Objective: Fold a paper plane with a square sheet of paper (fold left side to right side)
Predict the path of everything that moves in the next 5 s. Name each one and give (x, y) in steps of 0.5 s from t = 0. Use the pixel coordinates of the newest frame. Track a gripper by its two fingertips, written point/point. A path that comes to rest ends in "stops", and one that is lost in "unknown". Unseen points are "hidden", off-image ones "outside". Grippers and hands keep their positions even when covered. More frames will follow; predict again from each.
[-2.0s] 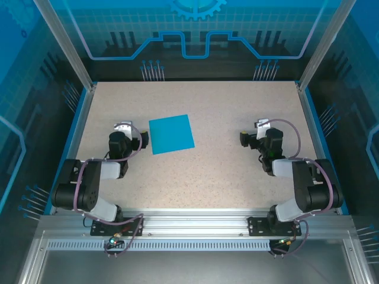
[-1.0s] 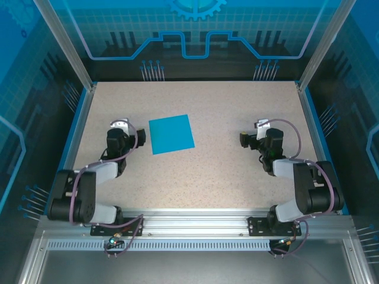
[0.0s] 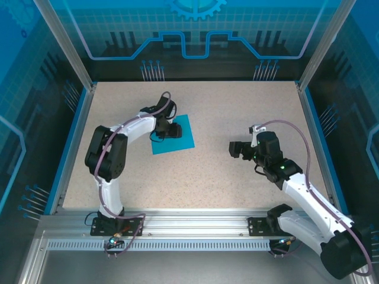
blue paper sheet: (172, 134) (176, 142) (181, 149) (183, 156) (184, 157) (184, 157) (183, 157) (183, 156) (185, 152) (199, 136) (204, 129)
robot's left gripper: (169, 136)/(178, 136) (172, 136)/(179, 136) (181, 148)/(187, 149) (183, 160)/(191, 161) (166, 161)/(182, 156) (168, 168)/(181, 163) (166, 169)/(178, 165) (167, 169)/(178, 165) (166, 166)/(178, 161) (160, 141)/(172, 135) (176, 120)/(182, 121)
robot's right gripper: (233, 143)/(253, 143) (237, 145)/(258, 145) (238, 145)/(259, 146) (236, 148)/(256, 149) (211, 145)/(232, 145) (192, 147)/(211, 144) (187, 148)/(206, 145) (184, 154)/(200, 150) (186, 156)/(193, 154) (196, 140)/(199, 140) (205, 131)/(206, 129)

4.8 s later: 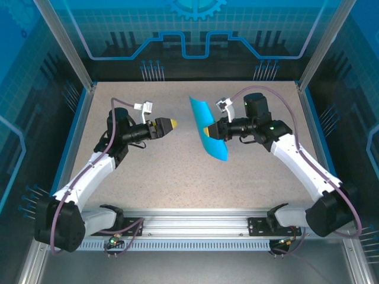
blue paper sheet: (207, 129) (199, 130) (201, 131) (199, 152) (195, 162) (196, 162) (197, 163) (198, 162) stops
robot's left gripper: (168, 125)/(176, 123) (186, 121)/(188, 124) (188, 127)/(188, 127) (187, 147)/(187, 147) (182, 156)/(182, 156) (179, 157)/(181, 157) (182, 155)/(189, 151) (189, 155)/(196, 151) (193, 155)/(196, 153) stops
robot's right gripper: (205, 130)/(207, 129) (205, 133)/(205, 131) (213, 130)/(219, 127) (219, 141)/(232, 140) (215, 154)/(217, 154) (207, 159)/(208, 159) (208, 161)/(209, 161) (207, 161)/(209, 161) (209, 151)/(211, 151) (203, 149)/(209, 151) (201, 157)/(204, 158)

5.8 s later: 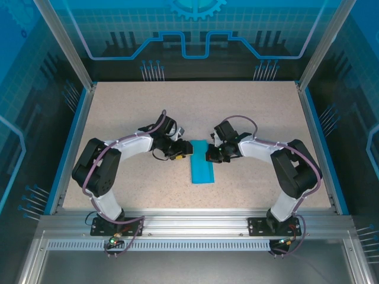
robot's left gripper: (185, 157)/(192, 154) (189, 163)/(197, 160) stops
robot's right gripper: (207, 160)/(207, 160) (209, 161)/(209, 161) (209, 161)/(212, 161) (215, 153)/(224, 154) (225, 152)/(237, 155) (227, 152)/(238, 156) (226, 152)/(237, 156) (225, 153)/(236, 156) (225, 153)/(236, 156) (224, 153)/(236, 156) (223, 155)/(232, 157)

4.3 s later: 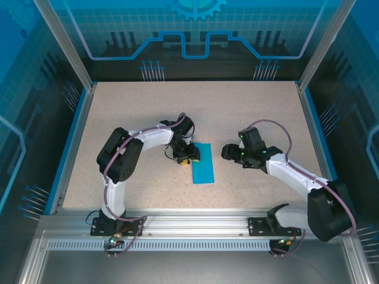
robot's left gripper: (189, 164)/(198, 162) (189, 164)/(198, 162) (189, 164)/(198, 162) (189, 164)/(198, 162) (189, 164)/(199, 162) (192, 155)/(202, 154) (201, 161)/(203, 161) (198, 166)/(199, 166) (196, 167)/(197, 166) (186, 166)/(188, 166) (196, 164)/(198, 164)
robot's right gripper: (224, 153)/(236, 156) (224, 153)/(236, 156) (216, 158)/(219, 159) (209, 165)/(210, 165) stops

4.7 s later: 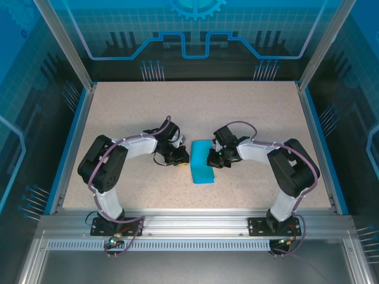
robot's left gripper: (187, 164)/(189, 163) (197, 166)/(199, 166) (196, 168)/(199, 168) (196, 168)/(199, 167) (196, 168)/(199, 168) (194, 173)/(197, 173) (193, 179)/(196, 179) (195, 184)/(197, 184) (194, 187)/(197, 187) (192, 174)/(195, 173) (196, 173)/(199, 172)
robot's right gripper: (209, 165)/(210, 165) (209, 165)/(210, 165) (210, 166)/(211, 166) (203, 156)/(204, 156) stops

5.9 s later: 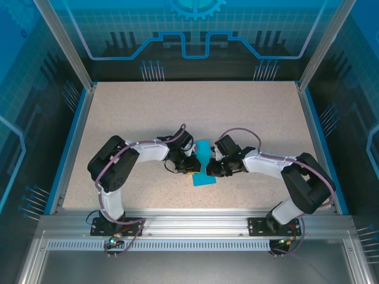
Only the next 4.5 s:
robot's left gripper: (196, 173)/(199, 173) (196, 171)/(200, 171) (198, 164)/(199, 164) (196, 162)/(197, 162) (195, 162)/(196, 162) (192, 156)/(194, 156) (190, 146)/(192, 146) (188, 143)/(191, 142) (184, 138)/(189, 136) (193, 159)/(198, 158)
robot's right gripper: (208, 173)/(208, 173) (208, 176)/(209, 177) (208, 177)/(209, 177) (208, 177)/(209, 177) (209, 177)/(209, 177) (209, 177)/(209, 177) (209, 177)/(209, 177) (209, 177)/(209, 177) (206, 167)/(212, 168) (216, 160)/(228, 163)

